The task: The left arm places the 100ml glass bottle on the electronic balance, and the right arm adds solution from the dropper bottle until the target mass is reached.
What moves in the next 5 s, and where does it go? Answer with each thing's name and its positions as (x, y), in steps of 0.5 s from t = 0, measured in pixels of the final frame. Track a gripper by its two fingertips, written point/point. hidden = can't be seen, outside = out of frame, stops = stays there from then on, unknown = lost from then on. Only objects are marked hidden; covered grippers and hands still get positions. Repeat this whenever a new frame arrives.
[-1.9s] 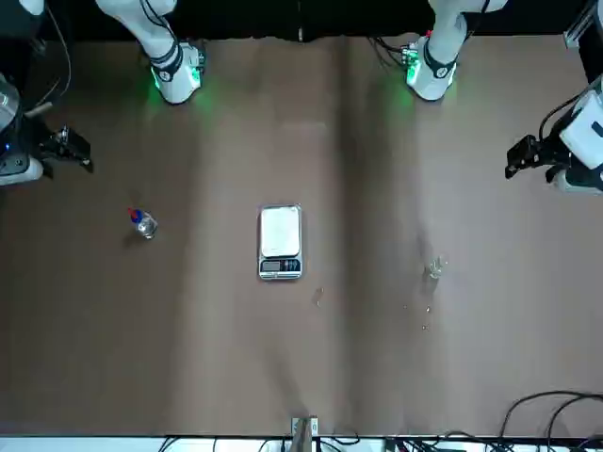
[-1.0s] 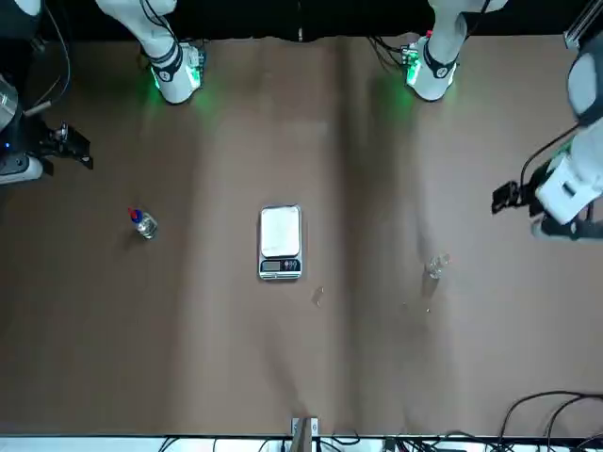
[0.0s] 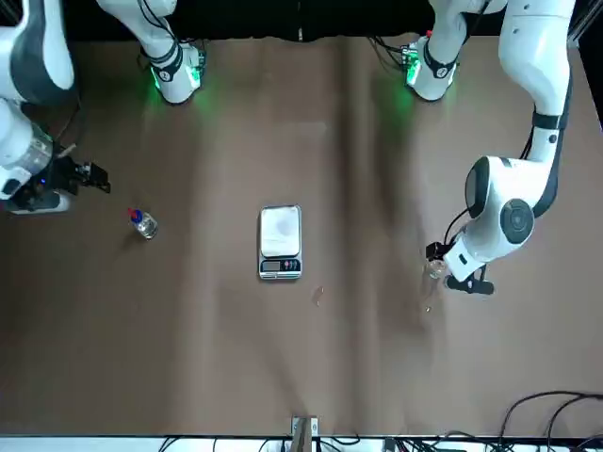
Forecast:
left gripper: (108, 193)/(109, 185) (119, 203)/(121, 195) (123, 211)/(125, 202) (130, 214)/(133, 206) stops
right gripper: (428, 256)/(437, 272) (427, 258)/(438, 274) (428, 261)/(438, 275) (430, 263)/(438, 274) (408, 255)/(416, 266) (384, 246)/(392, 258) (358, 238)/(365, 249) (312, 228)/(320, 239) (284, 224)/(291, 235) (279, 224)/(287, 235) (278, 223)/(286, 235)

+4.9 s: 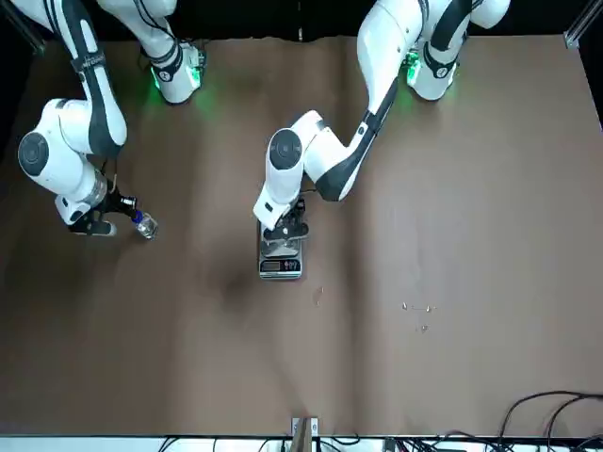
dropper with red bulb: (139, 218) (139, 218) (137, 217) (136, 215) (133, 213) (129, 211) (124, 209) (126, 205) (129, 201) (143, 201) (157, 201)
left gripper: (133, 214)/(136, 210) (133, 214)/(136, 210) (132, 213)/(134, 209) (130, 212)/(133, 208) (127, 210)/(130, 207) (122, 208)/(125, 205) (118, 206)/(120, 202) (119, 203)/(121, 199) (121, 200)/(123, 196) (135, 199)/(136, 195) (148, 198)/(149, 194)
right gripper: (278, 223)/(285, 234) (277, 222)/(288, 237) (290, 233)/(300, 250) (357, 233)/(363, 247) (407, 225)/(411, 237) (440, 215)/(442, 227) (472, 206)/(473, 217) (473, 206)/(474, 217) (474, 206)/(475, 216) (479, 205)/(480, 215) (483, 204)/(485, 213)

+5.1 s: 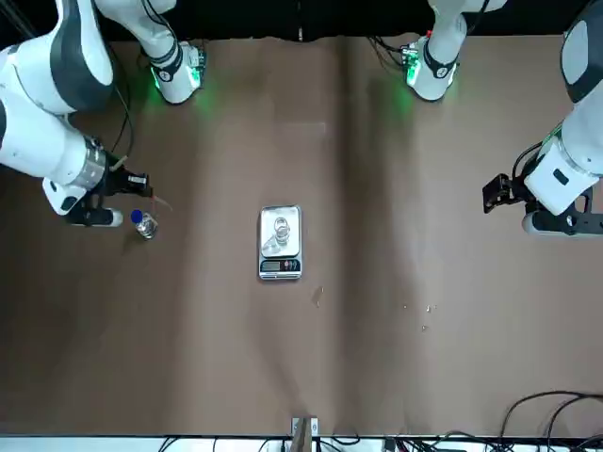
dropper with red bulb: (160, 201) (185, 196) (212, 193) (244, 199) (267, 205) (273, 211) (276, 214) (276, 215) (276, 216) (277, 216) (268, 215)
left gripper: (152, 198)/(153, 194) (177, 192)/(179, 189) (204, 188)/(207, 185) (237, 194)/(240, 191) (261, 200)/(264, 197) (268, 205)/(272, 203) (271, 208)/(275, 206) (271, 210)/(275, 208) (272, 212)/(275, 209) (272, 211)/(276, 208) (263, 211)/(266, 208)
right gripper: (484, 203)/(486, 213) (490, 201)/(492, 211) (495, 199)/(497, 209) (496, 195)/(498, 205) (498, 191)/(500, 200) (498, 187)/(500, 196) (497, 187)/(499, 197) (495, 189)/(497, 198) stops

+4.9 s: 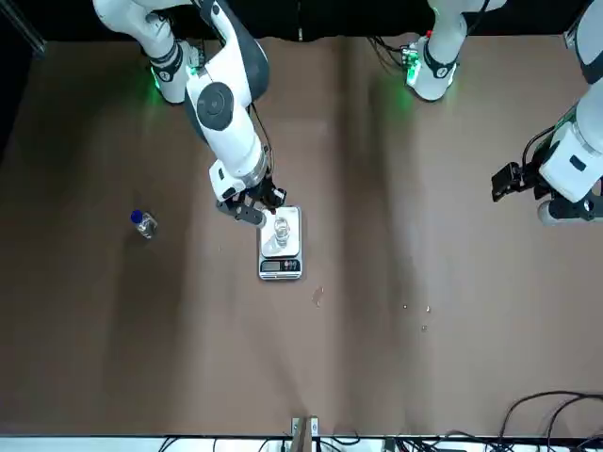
dropper with red bulb: (277, 217) (242, 212) (208, 207) (172, 205) (138, 204) (124, 204) (125, 208) stops
left gripper: (272, 212)/(276, 209) (237, 208)/(240, 205) (202, 204)/(204, 201) (165, 204)/(167, 200) (130, 203)/(132, 199) (116, 201)/(118, 197) (117, 205)/(119, 201) stops

